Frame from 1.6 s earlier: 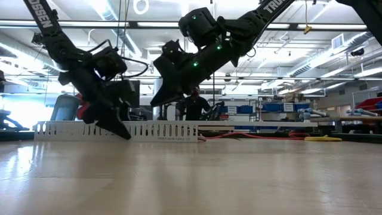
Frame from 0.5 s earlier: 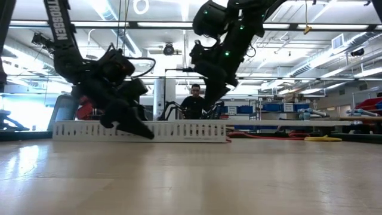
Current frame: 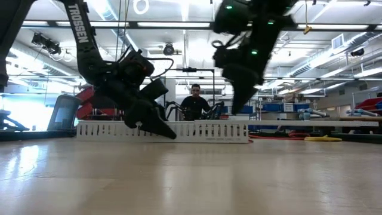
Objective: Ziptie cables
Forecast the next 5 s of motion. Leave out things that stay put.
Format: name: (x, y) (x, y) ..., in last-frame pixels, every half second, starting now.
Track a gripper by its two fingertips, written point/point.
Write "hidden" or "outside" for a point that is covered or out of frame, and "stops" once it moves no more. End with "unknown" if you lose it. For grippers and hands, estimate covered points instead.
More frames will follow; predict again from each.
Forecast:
white slotted cable duct: (162, 131) (169, 132) (175, 132) (176, 132) (176, 132) (177, 132) (177, 132) (179, 132) (180, 132) (181, 132) (183, 132)
long white duct cover: (286, 123) (292, 123) (297, 123) (298, 123) (298, 123) (298, 123) (299, 123) (299, 123) (299, 123) (297, 123) (295, 123)
red cable: (270, 137) (273, 137) (276, 137) (276, 137) (276, 137) stops
robot's left gripper: (177, 136)/(174, 138) (182, 135)/(179, 137) (189, 135)/(187, 137) (190, 136)/(187, 139) (190, 135)/(188, 138) (190, 136)/(188, 138) (191, 134)/(189, 137) (196, 127)/(194, 130) (205, 131)/(205, 134) stops
robot's right gripper: (230, 113)/(230, 113) (251, 90)/(251, 90) (225, 123)/(225, 123) (190, 94)/(190, 95) (193, 131)/(193, 131) (189, 79)/(189, 79) (205, 86)/(205, 86) (206, 87)/(206, 87) (212, 93)/(212, 93) (227, 103)/(227, 103) (194, 121)/(194, 121)

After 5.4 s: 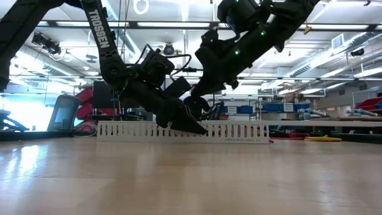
white slotted cable duct: (183, 132) (182, 132) (181, 132) (179, 132) (179, 131) (153, 131) (155, 130) stops
long white duct cover: (295, 123) (292, 123) (289, 123) (287, 123) (286, 123) (254, 123) (258, 120) (260, 117) (257, 121) stops
red cable: (279, 137) (278, 137) (277, 137) (276, 137) (276, 137) (266, 137) stops
robot's left gripper: (205, 133)/(204, 135) (199, 131)/(198, 132) (191, 138)/(189, 138) (190, 139)/(188, 139) (190, 138)/(189, 139) (191, 138)/(190, 138) (192, 136)/(190, 136) (195, 132)/(195, 132) (199, 127)/(199, 126) (179, 117)/(177, 116) (158, 118)/(155, 119)
robot's right gripper: (192, 95)/(192, 95) (191, 95)/(191, 95) (198, 103)/(198, 103) (214, 123)/(214, 123) (194, 102)/(194, 102) (186, 121)/(186, 121) (187, 98)/(187, 98) (187, 97)/(187, 97) (187, 97)/(187, 97) stops

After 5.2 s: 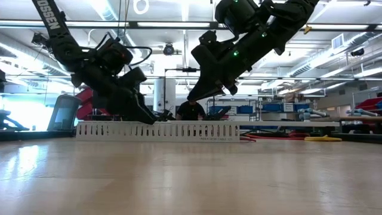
white slotted cable duct: (158, 131) (157, 131) (157, 131) (157, 131) (161, 130) (165, 130) (170, 131) (177, 131) (184, 131) stops
long white duct cover: (255, 123) (253, 123) (251, 124) (250, 124) (260, 120) (268, 121) (274, 123) (280, 123) (285, 123) (281, 123) (276, 123)
red cable: (269, 137) (269, 137) (269, 137) (269, 137) (272, 137) (275, 138) (278, 138) (281, 138) (285, 138) stops
robot's left gripper: (156, 121)/(153, 123) (154, 136)/(150, 140) (155, 135)/(152, 138) (156, 134)/(152, 138) (157, 134)/(153, 137) (163, 129)/(157, 132) (170, 127)/(165, 131) (182, 125)/(179, 129) (191, 128)/(188, 132) (190, 131)/(188, 134) (189, 132)/(187, 135)
robot's right gripper: (188, 99)/(188, 99) (187, 98)/(187, 98) (196, 107)/(196, 107) (161, 126)/(161, 126) (182, 95)/(182, 95) (190, 94)/(190, 94) (201, 103)/(201, 103) (208, 116)/(208, 116) (208, 116)/(208, 116) (214, 118)/(214, 118) (189, 127)/(189, 127)

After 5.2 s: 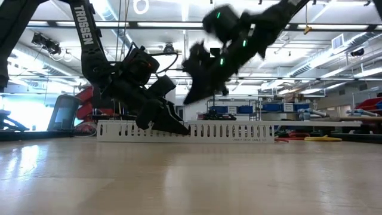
robot's left gripper: (190, 132)/(188, 135) (191, 129)/(188, 133) (195, 108)/(194, 110) (166, 98)/(165, 100) (145, 96)/(145, 93) (147, 91)/(147, 87) (150, 99)/(150, 97) (158, 113)/(161, 113) (164, 100)/(168, 98) (168, 99)/(174, 97) (168, 101)/(173, 100)
robot's right gripper: (184, 106)/(184, 106) (184, 81)/(184, 81) (185, 81)/(185, 81) (189, 85)/(189, 85) (225, 108)/(225, 108) (244, 97)/(244, 97) (237, 85)/(237, 85) stops

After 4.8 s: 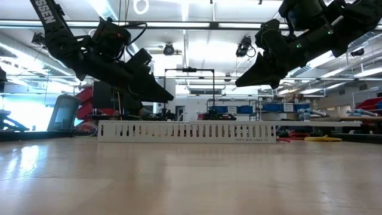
long white duct cover: (275, 123) (275, 123) (275, 123) (275, 123) (275, 123) (275, 123) (275, 123) (276, 123) (276, 123) (271, 123) (261, 123)
robot's left gripper: (167, 101)/(173, 99) (173, 100)/(170, 94) (170, 110)/(168, 108) (177, 131)/(176, 133) (181, 130)/(180, 133) (180, 131)/(179, 134) (179, 131)/(179, 135) (181, 129)/(181, 131) stops
robot's right gripper: (236, 83)/(236, 83) (236, 82)/(236, 82) (236, 82)/(236, 82) (236, 80)/(236, 80) (236, 78)/(236, 78) (236, 79)/(236, 79) (236, 81)/(236, 81) (237, 84)/(237, 84) (223, 108)/(223, 108) (222, 112)/(222, 112) (190, 125)/(190, 125)

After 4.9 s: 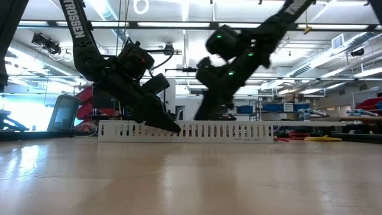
long white duct cover: (260, 123) (263, 123) (263, 123) (262, 123) (260, 123) (254, 123) (242, 123) (244, 123) stops
robot's left gripper: (181, 130)/(180, 132) (181, 130)/(181, 132) (181, 130)/(181, 132) (176, 124)/(175, 125) (166, 133)/(165, 136) (164, 132)/(163, 136) (165, 132)/(164, 134) (167, 130)/(165, 134) (164, 127)/(162, 131) (145, 127)/(143, 130) (146, 123)/(144, 125)
robot's right gripper: (201, 128)/(201, 128) (180, 95)/(180, 95) (183, 91)/(183, 91) (185, 93)/(185, 93) (191, 99)/(191, 99) (200, 109)/(200, 109) (162, 124)/(162, 124) (159, 91)/(159, 91) (159, 92)/(159, 92) (175, 90)/(175, 90) (183, 103)/(183, 103)

